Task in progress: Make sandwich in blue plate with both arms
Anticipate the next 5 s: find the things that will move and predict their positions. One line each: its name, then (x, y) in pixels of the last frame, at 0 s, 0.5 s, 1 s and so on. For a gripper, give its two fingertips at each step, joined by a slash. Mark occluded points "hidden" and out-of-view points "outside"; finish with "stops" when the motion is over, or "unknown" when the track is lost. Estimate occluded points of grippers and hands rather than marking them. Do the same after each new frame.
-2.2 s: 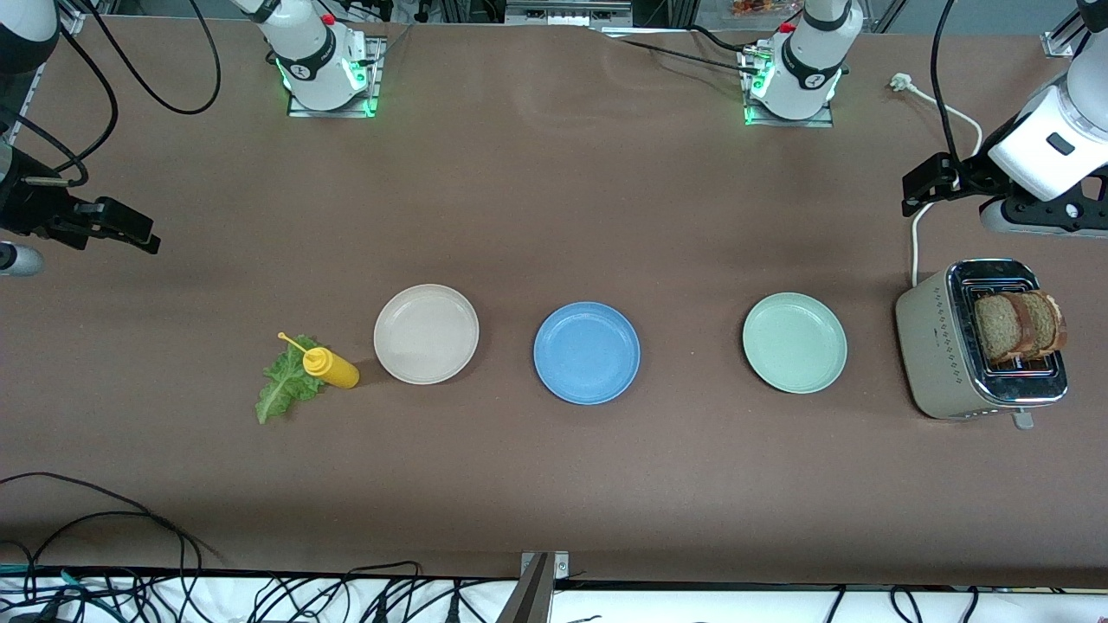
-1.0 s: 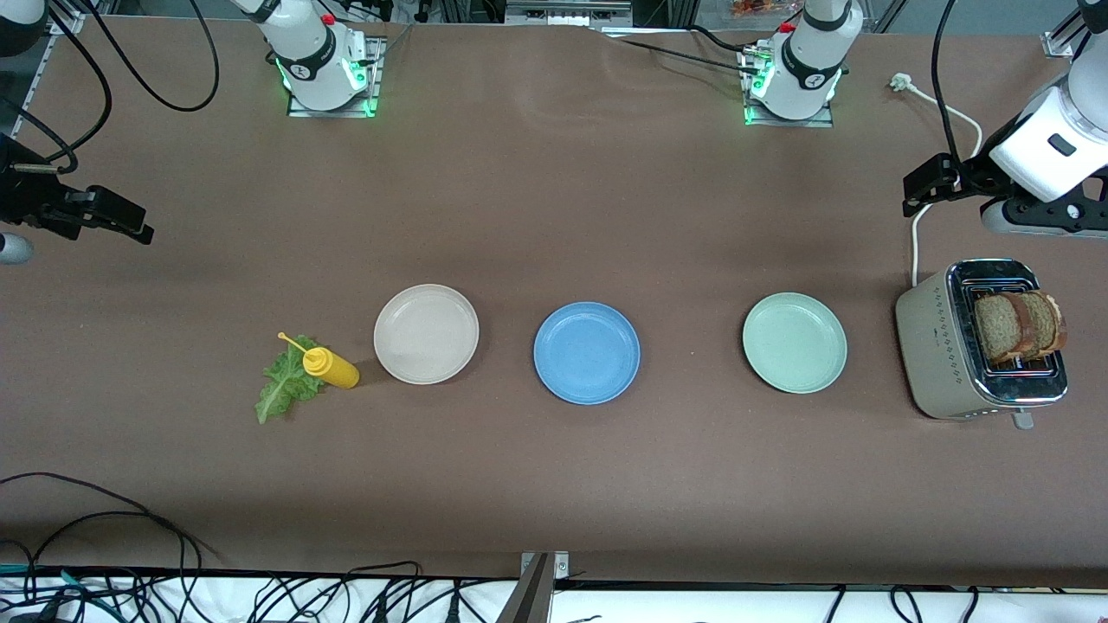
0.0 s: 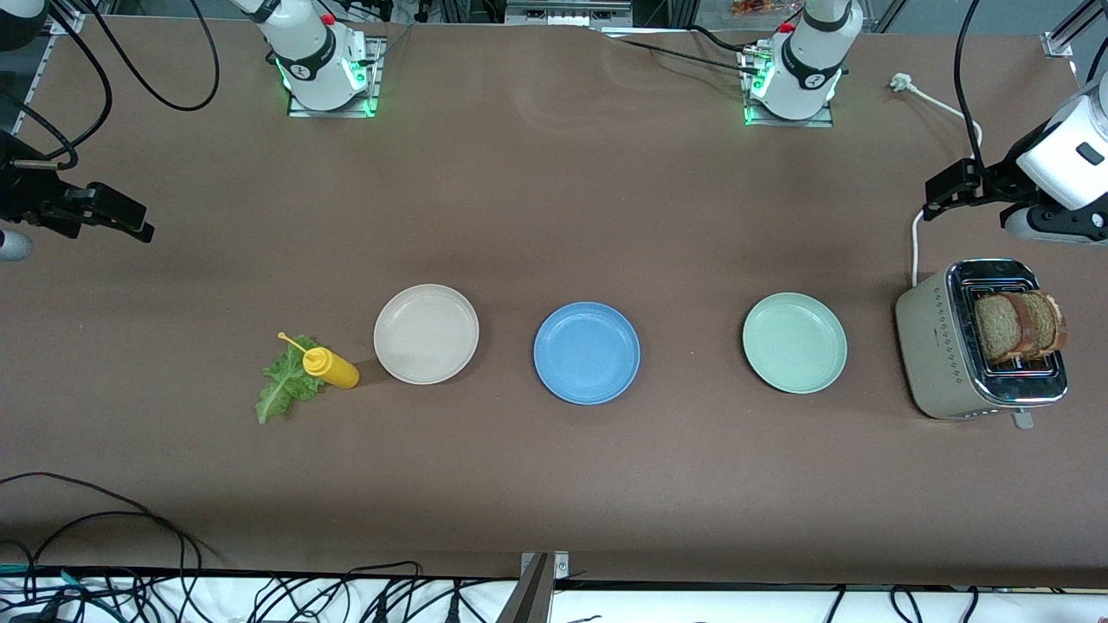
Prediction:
robot's left gripper: (927, 213)/(998, 220) (927, 213)/(999, 220) (927, 213)/(999, 220) (927, 213)/(999, 220) (927, 213)/(999, 220) (928, 213)/(999, 220) (928, 214)/(999, 220) (928, 214)/(999, 220) (932, 215)/(1003, 221) (955, 228)/(1024, 230) (986, 265)/(1050, 263)

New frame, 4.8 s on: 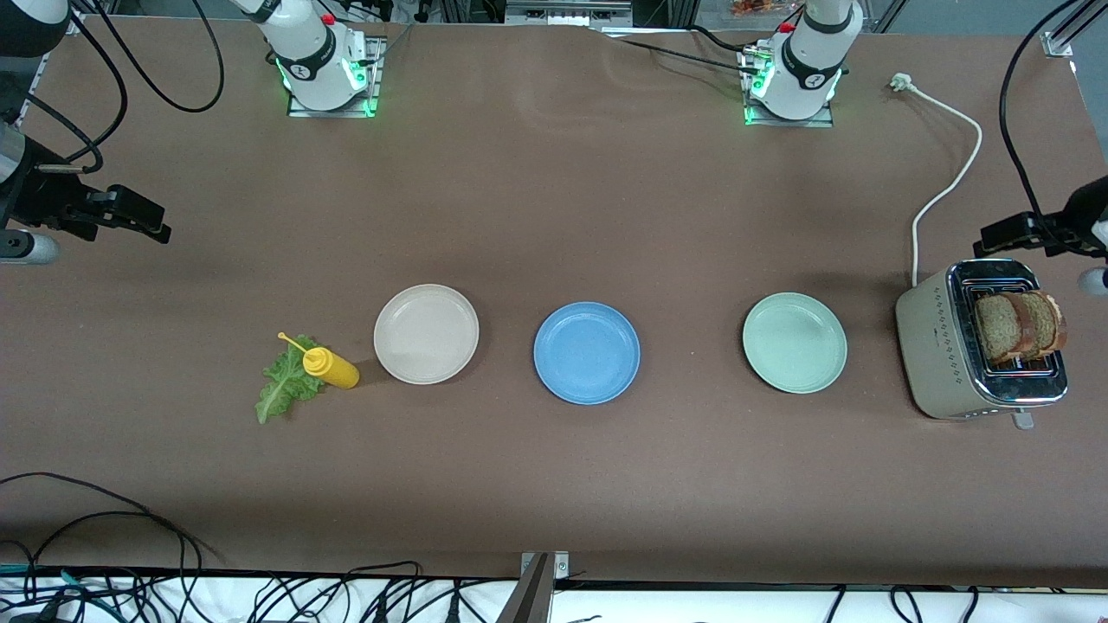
bread slice: (1002, 327) (1002, 327) (1002, 327) (1002, 327) (1003, 326) (1004, 319) (988, 301) (883, 288) (736, 275) (626, 301) (582, 324)
robot's left gripper: (978, 251)/(1044, 249) (1001, 284)/(1064, 286) (1007, 310)/(1068, 312) (992, 327)/(1042, 327) (1002, 329)/(1012, 329) (1017, 320)/(1025, 320) (1017, 290)/(1023, 291) (916, 284)/(921, 286) (759, 271)/(763, 273) (643, 298)/(646, 300) (597, 322)/(600, 323)

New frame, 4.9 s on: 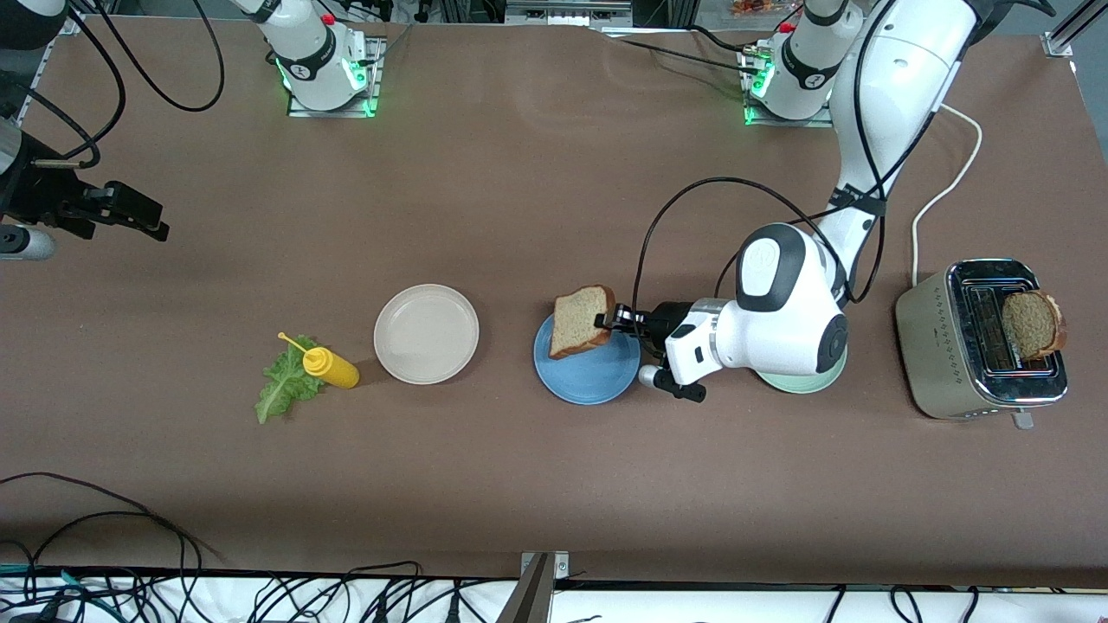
bread slice: (582, 322) (585, 334) (588, 347) stops
robot's left gripper: (597, 319)/(600, 321) (599, 335)/(602, 336) (605, 344)/(623, 350) (640, 350)/(676, 366) (741, 347)/(789, 369) (823, 321)/(882, 343) (883, 280)/(951, 300) (901, 225)/(972, 241) (873, 202)/(941, 221) stops
robot's right gripper: (93, 233)/(161, 235) (94, 232)/(162, 234) (94, 232)/(162, 234) (94, 232)/(162, 234) (95, 233)/(163, 235) (104, 244)/(171, 246) (123, 297)/(185, 299) (160, 355)/(217, 356) (185, 382)/(237, 379) (202, 400)/(250, 394) (229, 402)/(274, 396)

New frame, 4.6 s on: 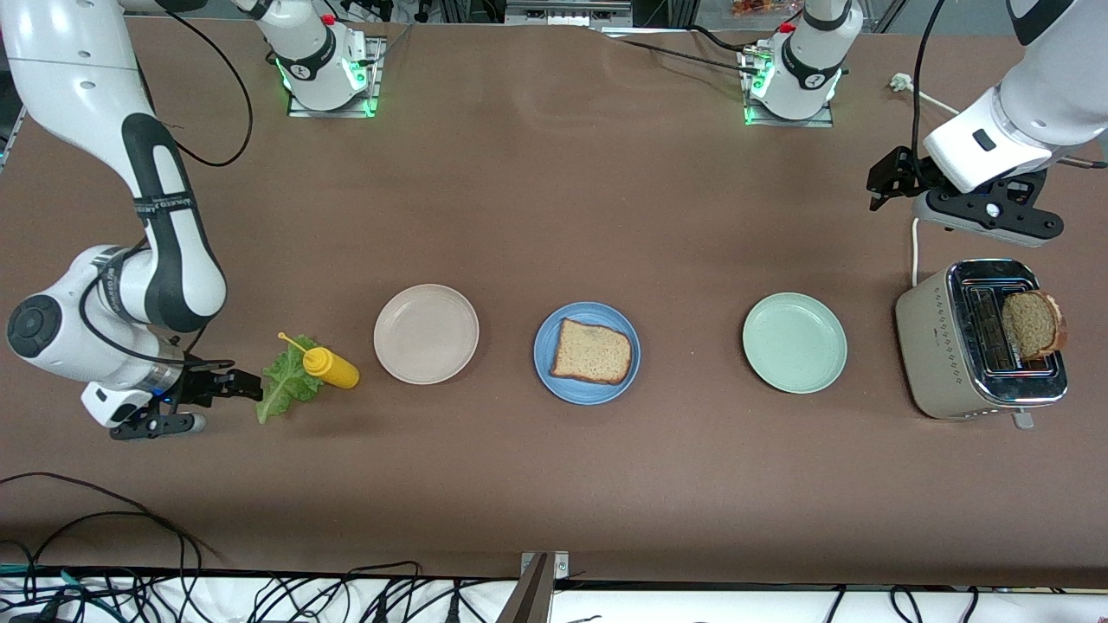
green lettuce leaf: (289, 377) (289, 377) (286, 375) (276, 368) (266, 360) (243, 343) (228, 325) (228, 312) (321, 305) (430, 303) (487, 317)
robot's right gripper: (208, 402)/(255, 396) (238, 403)/(283, 397) (252, 404)/(294, 398) (270, 404)/(286, 400) (259, 392)/(261, 392) (231, 377)/(233, 376) (214, 360)/(216, 358) (213, 349)/(215, 348) (302, 340)/(304, 340) (404, 335)/(407, 335) (519, 344)/(522, 344)

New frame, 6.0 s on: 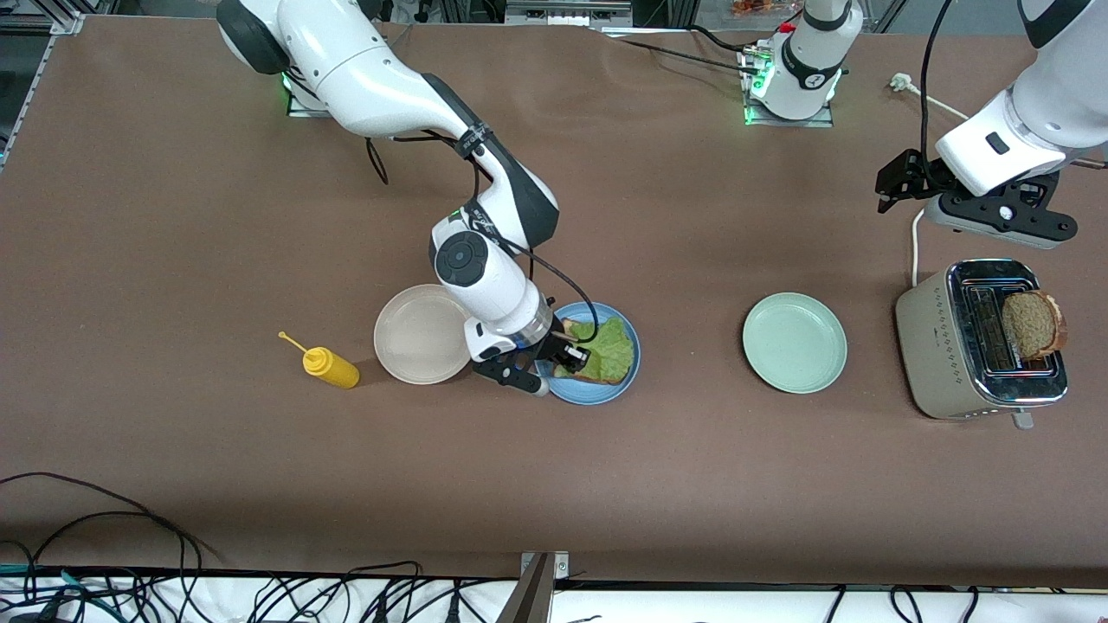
robot's left gripper: (883, 207)/(953, 224) (883, 207)/(953, 224) (883, 207)/(953, 224) (883, 207)/(952, 224) (885, 209)/(954, 226) (904, 215)/(973, 229) (909, 217)/(978, 230) (922, 226)/(992, 239) (930, 232)/(1000, 243) (980, 261)/(1047, 264) (983, 274)/(1050, 279)
robot's right gripper: (571, 369)/(573, 370) (575, 367)/(577, 368) (568, 367)/(577, 370) (544, 368)/(583, 378) (510, 365)/(556, 375) (411, 365)/(465, 368) (314, 347)/(374, 342) (221, 350)/(274, 327) (186, 359)/(216, 317) (206, 374)/(217, 327) (251, 388)/(256, 339)

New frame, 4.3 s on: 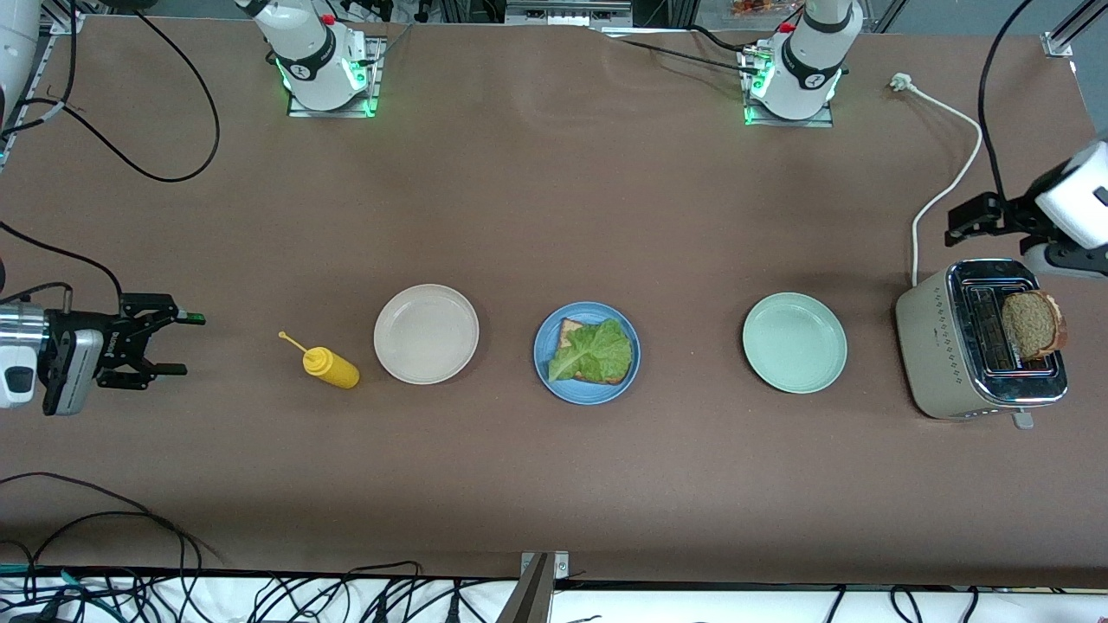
yellow mustard bottle: (329, 365) (329, 365) (329, 365) (329, 365) (339, 369) (343, 373) (337, 386) (344, 396) (362, 394) (415, 348) (468, 302)
robot's left gripper: (949, 239)/(1018, 248) (995, 274)/(1062, 276) (961, 266)/(1028, 274) (941, 261)/(1008, 270) (915, 253)/(983, 266) (893, 221)/(962, 236) stops
robot's right gripper: (185, 366)/(203, 321) (232, 382)/(239, 335) (267, 394)/(272, 346) (296, 407)/(303, 359) (346, 411)/(354, 365) (357, 408)/(364, 366) (360, 399)/(363, 378) (315, 410)/(318, 396) (355, 383)/(363, 369) (419, 340)/(428, 327) (455, 282)/(461, 272)

